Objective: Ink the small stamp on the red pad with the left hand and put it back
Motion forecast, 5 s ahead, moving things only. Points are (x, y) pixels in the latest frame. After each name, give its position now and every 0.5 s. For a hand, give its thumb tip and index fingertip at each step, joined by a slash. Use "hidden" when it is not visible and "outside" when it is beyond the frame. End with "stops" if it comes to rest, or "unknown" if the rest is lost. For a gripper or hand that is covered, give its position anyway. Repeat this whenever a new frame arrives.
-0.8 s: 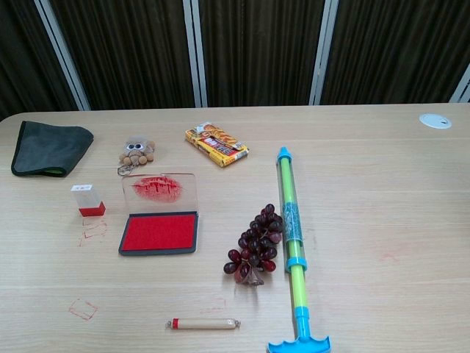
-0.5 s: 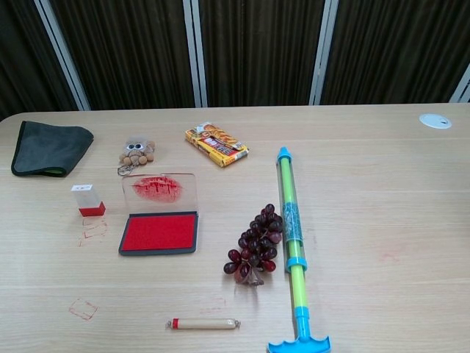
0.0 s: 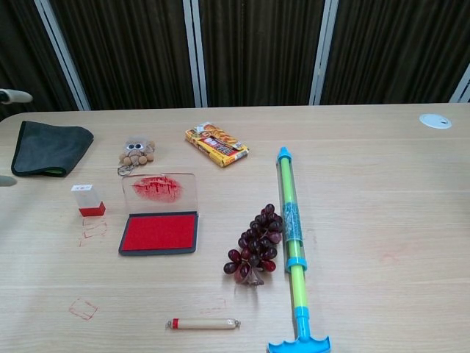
small translucent stamp with red base: (89, 201) (89, 201) (90, 201) (90, 201) (91, 197) (95, 192) (121, 197) (149, 212) (151, 220) (150, 216) (123, 198)
left robot hand: (16, 182)/(32, 99) (74, 189)/(81, 167) (83, 191)/(88, 174) (88, 193)/(90, 182) (91, 189)/(89, 179) (95, 183)/(92, 174) (118, 188)/(117, 177) (148, 205)/(148, 194) (151, 213)/(150, 203) (151, 210)/(150, 199) (122, 191)/(121, 180)

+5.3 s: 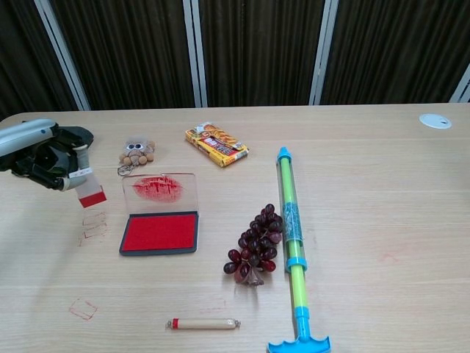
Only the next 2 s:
small translucent stamp with red base: (88, 188) (81, 206) (77, 211) stops
left robot hand: (86, 179)/(84, 169) (79, 197)/(77, 188) (76, 202)/(81, 183) (70, 203)/(85, 149) outside

